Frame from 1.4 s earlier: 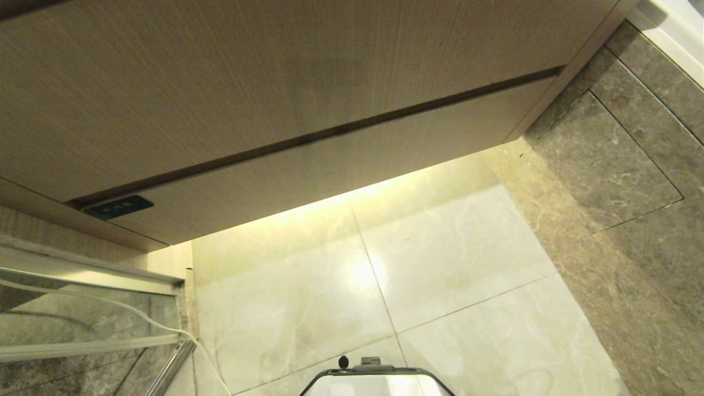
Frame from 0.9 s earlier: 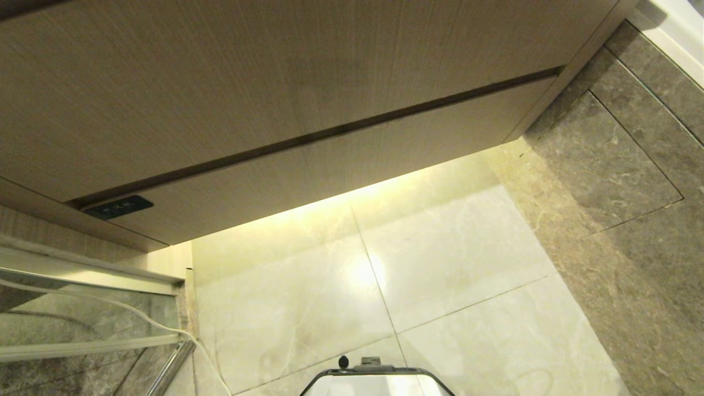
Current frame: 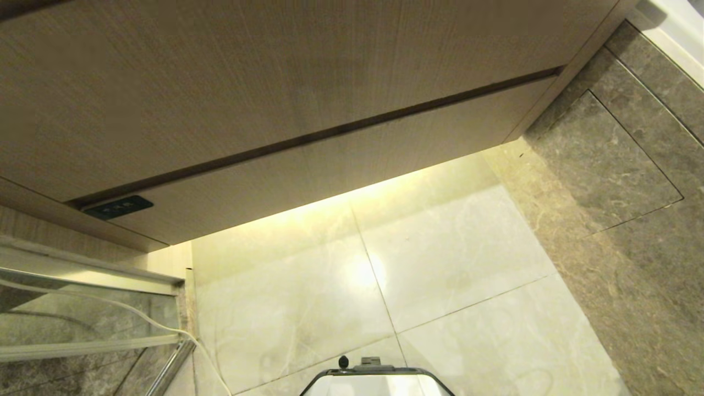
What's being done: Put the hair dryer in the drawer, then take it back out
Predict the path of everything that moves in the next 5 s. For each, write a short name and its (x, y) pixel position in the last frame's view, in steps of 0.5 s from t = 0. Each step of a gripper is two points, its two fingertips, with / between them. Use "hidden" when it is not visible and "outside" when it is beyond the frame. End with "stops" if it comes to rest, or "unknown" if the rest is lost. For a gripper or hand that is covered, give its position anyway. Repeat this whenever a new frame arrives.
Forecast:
robot's right gripper: outside outside outside outside (594, 112)/(595, 112) (462, 174)/(463, 174) (430, 173)/(443, 156) (404, 145)/(425, 110) (400, 187)/(410, 140) (414, 196)/(419, 143) (416, 176)/(421, 122)

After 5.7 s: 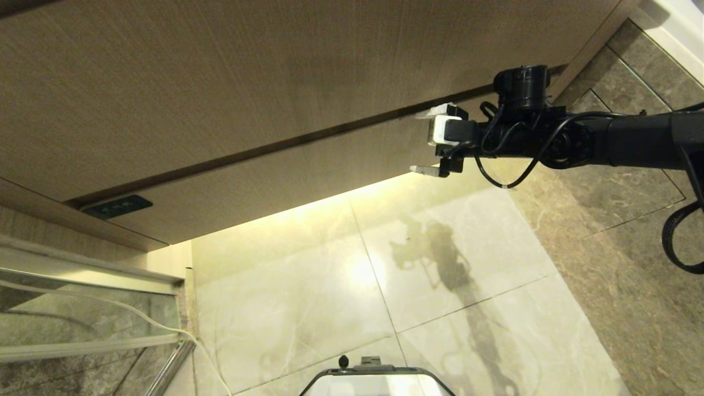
robot's right gripper: (409, 167)/(414, 115) (405, 162)/(413, 112) (405, 161)/(414, 112) (406, 158)/(417, 109) (411, 156)/(421, 106) (411, 152)/(422, 101) (405, 160)/(417, 112) (405, 173)/(419, 130) (407, 178)/(423, 137) (410, 191)/(426, 152) (414, 176)/(431, 135)

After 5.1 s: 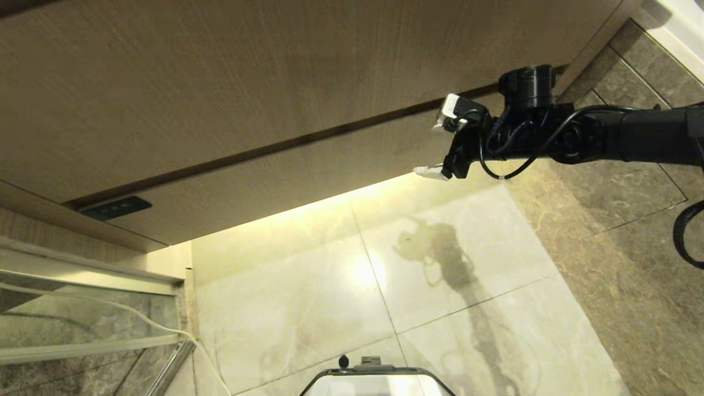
robot's right gripper: (414, 170)/(431, 127) (408, 153)/(424, 103) (401, 162)/(415, 113) (398, 161)/(412, 112) (397, 157)/(411, 108) (395, 161)/(410, 114) (396, 175)/(409, 130) (405, 186)/(416, 143) (408, 169)/(419, 121) (411, 161)/(424, 113) (414, 153)/(430, 104)

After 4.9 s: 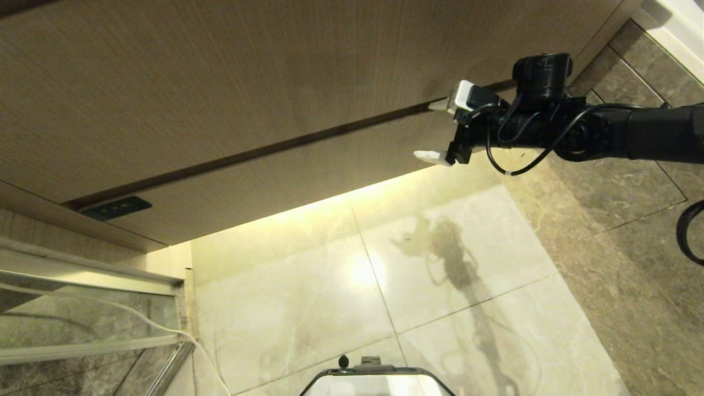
wooden drawer: (336, 164) (336, 164) (336, 164) (336, 164) (336, 164) (383, 166) (460, 169) stops
robot's right gripper: (413, 153)/(428, 104) (419, 164)/(434, 115) (430, 171)/(448, 124) (434, 175)/(453, 125) (439, 180)/(457, 128) (440, 181)/(458, 129) (441, 181)/(458, 129) (444, 192)/(460, 139) (463, 211)/(467, 155) (475, 204)/(477, 150) (483, 199)/(487, 146)

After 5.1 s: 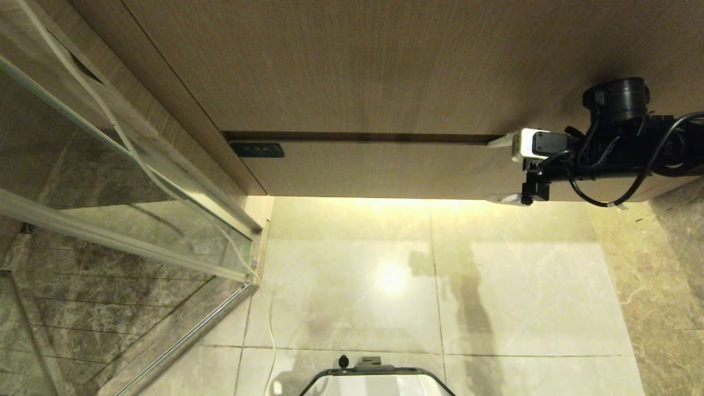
robot's right gripper: (484, 199)/(488, 146) (493, 198)/(499, 145) (488, 188)/(496, 137) (482, 190)/(491, 141) (474, 189)/(489, 145) (476, 198)/(492, 156) (486, 204)/(501, 160) (496, 209)/(513, 163) (492, 200)/(521, 155) (483, 179)/(517, 134) (472, 200)/(494, 150)

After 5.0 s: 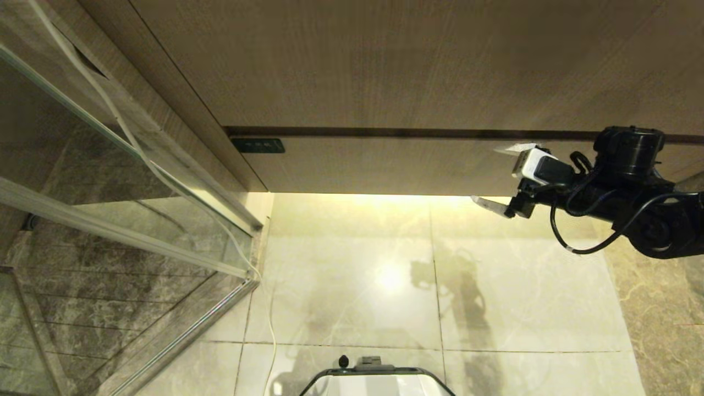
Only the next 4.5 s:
wooden drawer: (464, 165) (464, 165) (464, 165) (464, 165) (465, 170) (466, 180) (468, 190) (471, 208) (473, 217) (475, 224)
white hair dryer: hidden hidden hidden hidden hidden hidden (579, 152) (588, 167) (590, 176) (593, 184)
robot's right gripper: (472, 200)/(494, 150) (473, 191)/(493, 140) (473, 181)/(495, 132) (474, 182)/(495, 136) (478, 199)/(498, 157) (484, 201)/(508, 162) (497, 228)/(519, 187) (541, 260)/(565, 211) (618, 309)/(636, 267) (686, 266)/(687, 265)

